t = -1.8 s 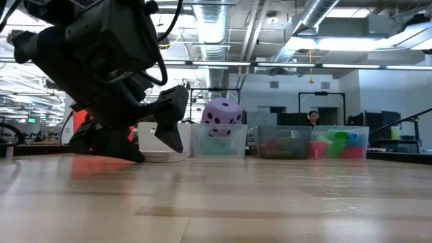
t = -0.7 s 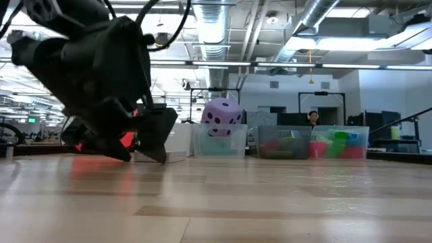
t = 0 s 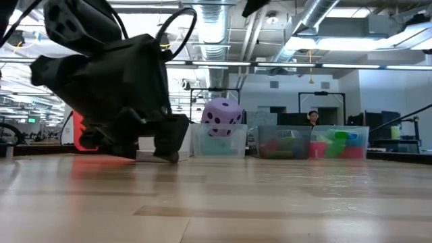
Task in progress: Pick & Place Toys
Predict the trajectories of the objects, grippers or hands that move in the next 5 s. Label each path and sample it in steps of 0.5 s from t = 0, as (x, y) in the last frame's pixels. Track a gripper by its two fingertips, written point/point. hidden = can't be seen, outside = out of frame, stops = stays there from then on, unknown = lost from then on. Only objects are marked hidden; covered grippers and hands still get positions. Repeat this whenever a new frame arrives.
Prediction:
small flat pinkish box: (162, 156) (165, 141) (168, 106) (173, 83) (177, 106) hidden hidden hidden hidden hidden hidden
robot's left gripper: (140, 164)/(173, 167) (149, 162)/(176, 163) (170, 103)/(195, 93) (162, 79)/(182, 75) (171, 128)/(197, 124) (185, 66)/(201, 53) (143, 24)/(151, 2) (140, 46)/(147, 21) (134, 67)/(130, 34) (131, 88)/(130, 58) (130, 91)/(130, 62)
robot's right gripper: (247, 1)/(244, 16) (247, 1)/(243, 16) outside/(247, 5) outside outside outside outside outside/(342, 31) outside/(341, 39) (357, 23)/(336, 60) (356, 26)/(336, 62)

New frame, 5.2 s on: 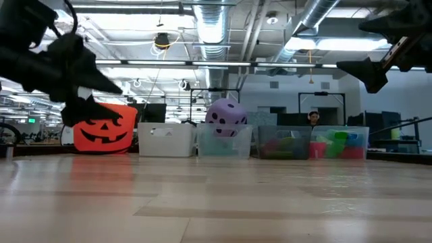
robot's left gripper: (122, 114)/(124, 90) (118, 120)/(121, 99) (124, 83)/(122, 52) (119, 47)/(111, 12) (120, 60)/(114, 27) (116, 69)/(112, 37) (116, 67)/(112, 35) (117, 73)/(114, 42) (118, 82)/(117, 52) (118, 86)/(117, 57) (118, 86)/(117, 57)
robot's right gripper: (356, 31)/(336, 66) (357, 33)/(337, 68) (371, 23)/(343, 62) (370, 23)/(342, 62) (369, 24)/(342, 63) (351, 36)/(334, 69) stops

